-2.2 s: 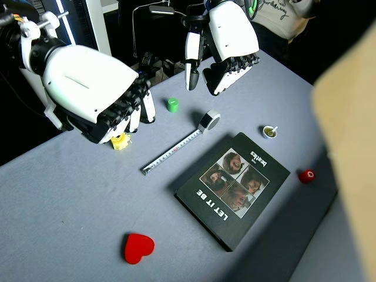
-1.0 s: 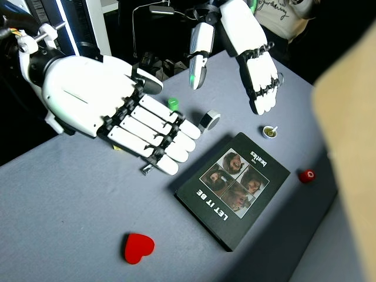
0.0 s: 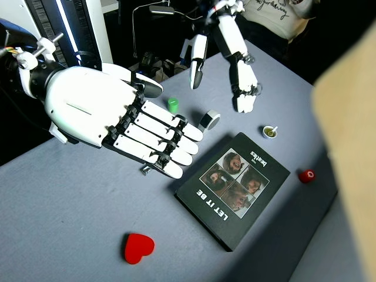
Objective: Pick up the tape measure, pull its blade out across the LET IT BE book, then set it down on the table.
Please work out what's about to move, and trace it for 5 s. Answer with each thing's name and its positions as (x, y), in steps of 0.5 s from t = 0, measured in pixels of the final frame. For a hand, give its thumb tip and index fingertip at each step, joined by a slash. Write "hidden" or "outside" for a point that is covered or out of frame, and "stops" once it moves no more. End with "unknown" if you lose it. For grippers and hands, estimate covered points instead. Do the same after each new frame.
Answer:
left robot hand: (162, 90)/(201, 137) (163, 87)/(205, 131) (164, 82)/(206, 127) (164, 80)/(206, 124) (164, 78)/(207, 122) (164, 76)/(208, 119) (164, 75)/(208, 116) (164, 75)/(209, 115) (163, 74)/(208, 114) (163, 77)/(209, 115) (170, 88)/(216, 124)
right robot hand: (194, 88)/(240, 112) (194, 94)/(225, 120) (194, 101)/(217, 129) (198, 106)/(219, 132) (199, 107)/(219, 133) (201, 108)/(220, 134) (204, 111)/(223, 136) (206, 113)/(224, 138) (206, 113)/(218, 135) (208, 112)/(211, 126) (214, 111)/(220, 126)

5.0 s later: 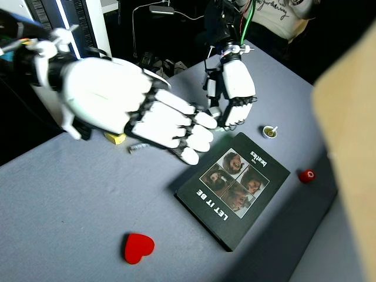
silver tape measure: (214, 117) (230, 117) (251, 117) (272, 118) (281, 120) (284, 119) (284, 119) (281, 120) (278, 120) stops
left robot hand: (170, 88)/(216, 124) (187, 111)/(221, 137) (206, 132)/(231, 149) (222, 145)/(243, 159) (228, 152)/(249, 169) (233, 165)/(257, 181) (242, 163)/(266, 177) (246, 167)/(271, 181) (244, 174)/(271, 188) (237, 172)/(263, 187) (234, 169)/(256, 184)
right robot hand: (214, 111)/(220, 126) (229, 109)/(236, 125) (248, 109)/(257, 126) (266, 111)/(279, 128) (272, 113)/(288, 128) (274, 113)/(291, 128) (273, 114)/(290, 128) (270, 115)/(288, 129) (268, 115)/(284, 130) stops

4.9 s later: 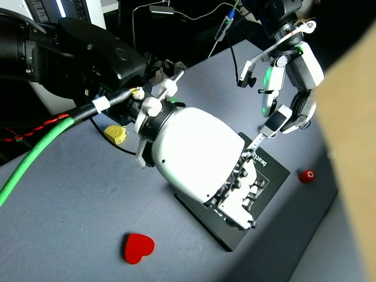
left robot hand: (235, 169)/(258, 184) (228, 170)/(248, 183) (221, 170)/(238, 183) (220, 172)/(236, 184) (223, 174)/(240, 187) (223, 174)/(240, 187) (223, 176)/(241, 190) (223, 176)/(241, 190) (224, 175)/(240, 189) (224, 173)/(237, 188) (224, 172)/(233, 188)

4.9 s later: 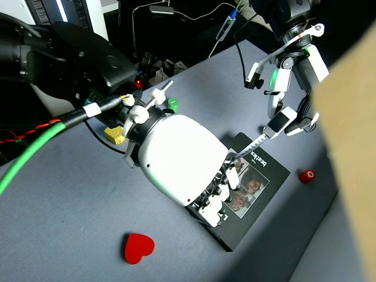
silver tape measure: (280, 122) (278, 123) (277, 123) (277, 123) (277, 123) (277, 123) (278, 123) (279, 123) (280, 123) (283, 123) (288, 130)
left robot hand: (225, 171)/(234, 186) (219, 176)/(230, 194) (209, 184)/(221, 204) (196, 196)/(210, 218) (184, 208)/(200, 231) (174, 219)/(191, 242) (170, 222)/(188, 246) (166, 225)/(186, 250) (171, 205)/(196, 244) (191, 152)/(226, 222) (188, 101)/(233, 161)
right robot hand: (272, 117)/(288, 133) (269, 118)/(285, 134) (269, 118)/(284, 135) (269, 118)/(284, 135) (269, 118)/(284, 135) (269, 118)/(284, 135) (269, 118)/(285, 135) (270, 118)/(285, 135) (272, 118)/(287, 134) (275, 118)/(290, 134) (279, 123)/(294, 139)

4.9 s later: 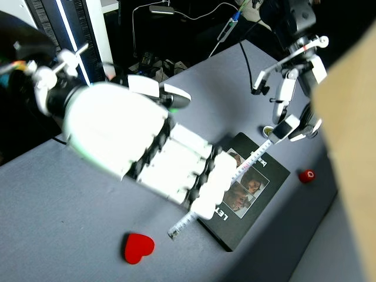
silver tape measure: (285, 129) (298, 133) (305, 136) (301, 134) (296, 133) (292, 133) (289, 133) (286, 133) (288, 131) (278, 122) (260, 109)
left robot hand: (189, 100)/(234, 162) (185, 102)/(229, 159) (183, 102)/(227, 157) (183, 101)/(228, 155) (183, 101)/(227, 153) (182, 102)/(227, 154) stops
right robot hand: (277, 122)/(291, 139) (290, 127)/(304, 142) (296, 129)/(311, 144) (292, 128)/(307, 143) (288, 127)/(302, 142) (286, 128)/(298, 142) (283, 128)/(295, 142) (280, 128)/(292, 142) (281, 125)/(294, 141) (272, 116)/(284, 132) (255, 102)/(266, 119)

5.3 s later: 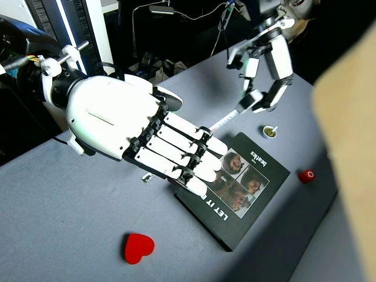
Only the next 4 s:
silver tape measure: (250, 101) (239, 110) (242, 115) (243, 115) (240, 116) (239, 121) stops
left robot hand: (181, 104)/(226, 151) (182, 105)/(226, 151) (181, 105)/(226, 151) (181, 104)/(226, 151) (181, 104)/(227, 150) (181, 105)/(226, 151) (181, 105)/(226, 151) (179, 109)/(218, 150) (169, 127)/(186, 145)
right robot hand: (246, 94)/(255, 110) (234, 105)/(243, 119) (238, 109)/(247, 123) (238, 111)/(247, 124) (235, 111)/(246, 124) (234, 116)/(253, 129) (247, 115)/(277, 132) (260, 111)/(294, 130) (244, 109)/(264, 128)

